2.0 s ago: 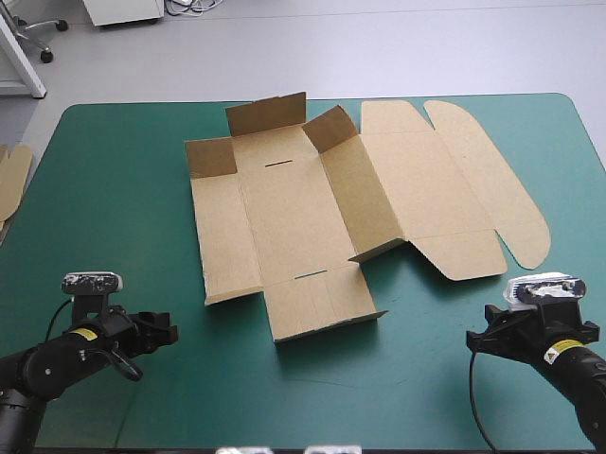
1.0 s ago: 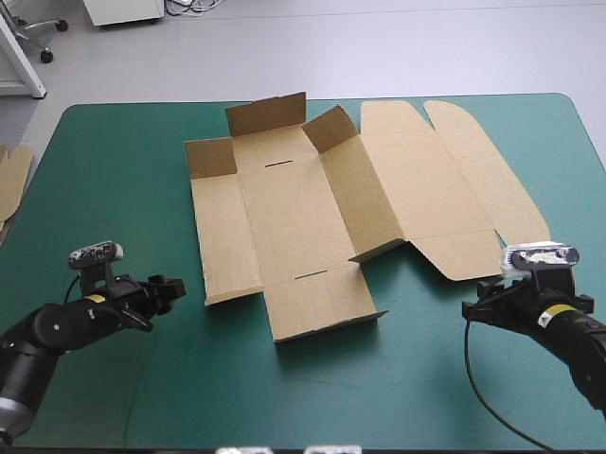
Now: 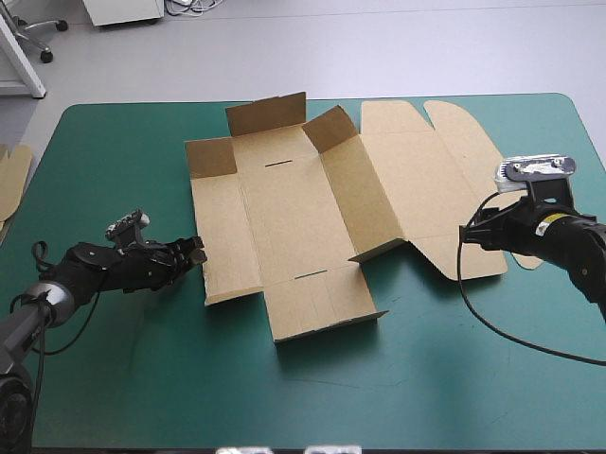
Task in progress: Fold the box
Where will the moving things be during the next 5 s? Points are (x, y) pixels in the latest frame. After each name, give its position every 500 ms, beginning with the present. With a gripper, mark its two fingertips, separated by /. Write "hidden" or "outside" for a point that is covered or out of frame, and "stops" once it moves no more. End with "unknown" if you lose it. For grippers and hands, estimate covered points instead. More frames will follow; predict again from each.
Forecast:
brown cardboard box: (356, 207) (357, 207) (357, 207) (334, 234) (312, 260) (289, 287) (287, 309) (299, 317) (301, 318) (304, 301) (312, 295)
left gripper: (206, 256)/(196, 270) (231, 237)/(219, 257) (236, 234)/(231, 242) (221, 219)/(218, 222) (206, 203)/(206, 201) (195, 189)/(196, 182) (241, 209)/(240, 195) (267, 224)/(263, 205) (278, 220)/(271, 204) (281, 201)/(278, 188) (287, 191)/(285, 180)
right gripper: (478, 237)/(484, 235) (478, 241)/(484, 238) (478, 241)/(484, 238) (478, 241)/(484, 238) (478, 241)/(483, 238) (477, 241)/(483, 238) (485, 235)/(490, 232) (491, 207)/(497, 204) (482, 165)/(488, 162) (490, 131)/(496, 128) (480, 124)/(486, 121)

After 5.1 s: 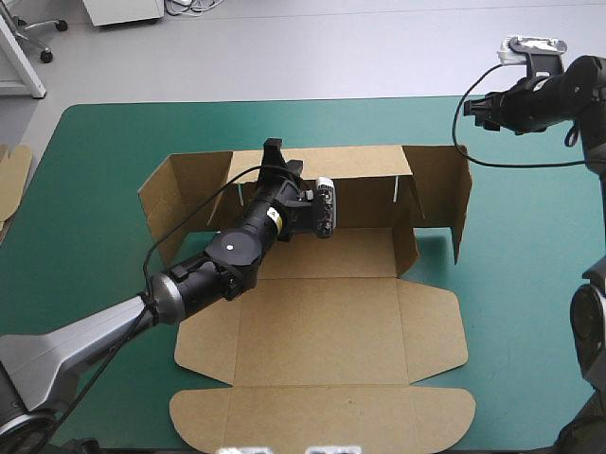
right gripper: (477, 124)/(483, 121) (461, 135)/(467, 132) (446, 146)/(451, 143) (431, 164)/(435, 161) (417, 187)/(420, 184) (404, 208)/(407, 204) (395, 217)/(398, 214) (387, 227)/(390, 223) (384, 230)/(387, 226) (382, 237)/(385, 234) (393, 242)/(397, 238)

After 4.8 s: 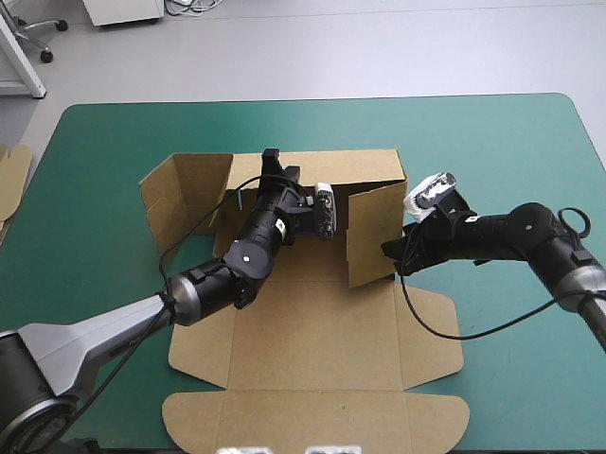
brown cardboard box: (302, 299) (307, 297) (304, 296) (302, 293) (302, 293) (299, 294) (298, 294) (298, 293) (312, 281) (321, 273) (330, 265)
left gripper: (288, 193)/(286, 182) (288, 193)/(286, 182) (283, 191)/(281, 180) (279, 190)/(277, 179) (279, 190)/(277, 179) (279, 190)/(277, 179) (279, 190)/(277, 179) (279, 189)/(277, 177) (280, 185)/(278, 173) (283, 180)/(281, 168) (289, 177)/(287, 165)
right gripper: (381, 248)/(383, 244) (416, 229)/(420, 225) (470, 144)/(476, 141) (455, 138)/(461, 134) (427, 157)/(432, 153) (400, 186)/(403, 183) (397, 214)/(399, 210) (384, 218)/(385, 214) (377, 204)/(380, 200) (372, 198)/(374, 194) (375, 190)/(377, 186)

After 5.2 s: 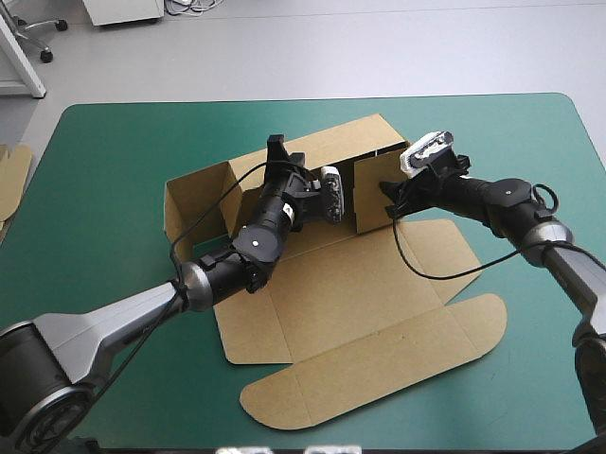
brown cardboard box: (334, 262) (339, 261) (343, 259) (347, 264) (348, 265) (348, 266) (344, 263) (339, 256) (350, 262) (372, 274) (377, 261)
left gripper: (293, 176)/(291, 165) (293, 176)/(291, 164) (296, 175)/(294, 164) (302, 177)/(300, 166) (302, 177)/(300, 165) (305, 179)/(311, 160) (300, 160)/(311, 131) (188, 115)/(199, 102) (32, 131)/(68, 139) (43, 196)/(69, 201) (65, 220)/(89, 226)
right gripper: (380, 186)/(382, 183) (384, 179)/(386, 176) (381, 173)/(383, 169) (380, 168)/(385, 165) (391, 164)/(401, 161) (392, 164)/(402, 161) (391, 168)/(402, 166) (393, 174)/(403, 172) (402, 173)/(412, 171) (420, 168)/(429, 166) (430, 152)/(439, 150)

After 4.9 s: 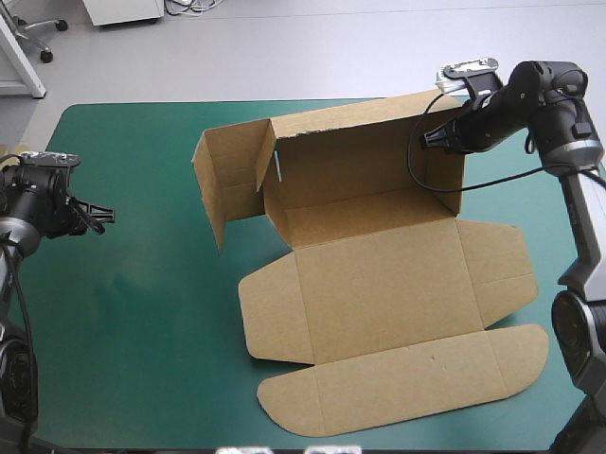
brown cardboard box: (380, 259) (367, 268) (365, 267) (364, 267) (364, 267) (364, 267) (364, 267) (363, 282) (377, 293) (373, 293) (369, 293)
left gripper: (62, 219)/(87, 224) (74, 226)/(97, 231) (76, 226)/(99, 230) (77, 225)/(101, 229) stops
right gripper: (431, 148)/(439, 146) (429, 165)/(438, 165) (426, 155)/(439, 155) (423, 144)/(441, 145) (424, 146)/(442, 147) (430, 186)/(440, 184) (408, 200)/(427, 202) (416, 199)/(435, 200) (436, 199)/(449, 198) (435, 183)/(450, 182) (434, 167)/(452, 167)

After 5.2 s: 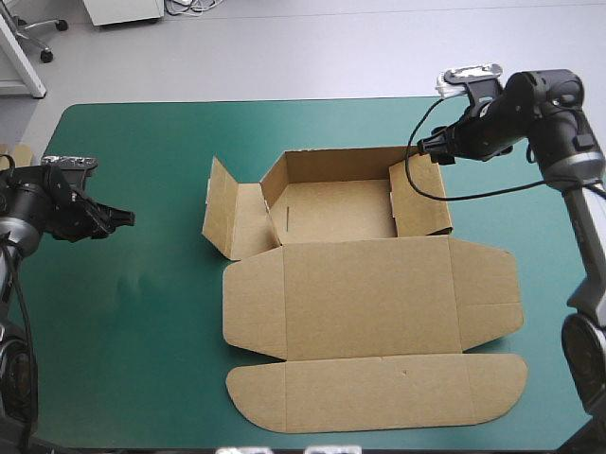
brown cardboard box: (367, 293) (367, 293) (367, 293) (367, 293) (367, 292) (369, 281) (371, 268) (370, 253) (347, 223) (336, 208) (340, 210)
left gripper: (81, 226)/(105, 230) (81, 226)/(105, 229) (82, 224)/(105, 228) (82, 224)/(106, 228) (84, 223)/(108, 227) (87, 222)/(110, 226) (91, 221)/(113, 226) (98, 217)/(118, 223) (150, 185)/(157, 192) (188, 159)/(188, 166) (210, 141)/(210, 148)
right gripper: (434, 162)/(453, 162) (415, 156)/(424, 155) (419, 158)/(428, 156) (421, 179)/(433, 178) (411, 192)/(424, 191) (417, 184)/(429, 183) (426, 173)/(436, 172) (433, 160)/(442, 158) (424, 128)/(434, 127) (416, 115)/(426, 114) (411, 122)/(421, 120)

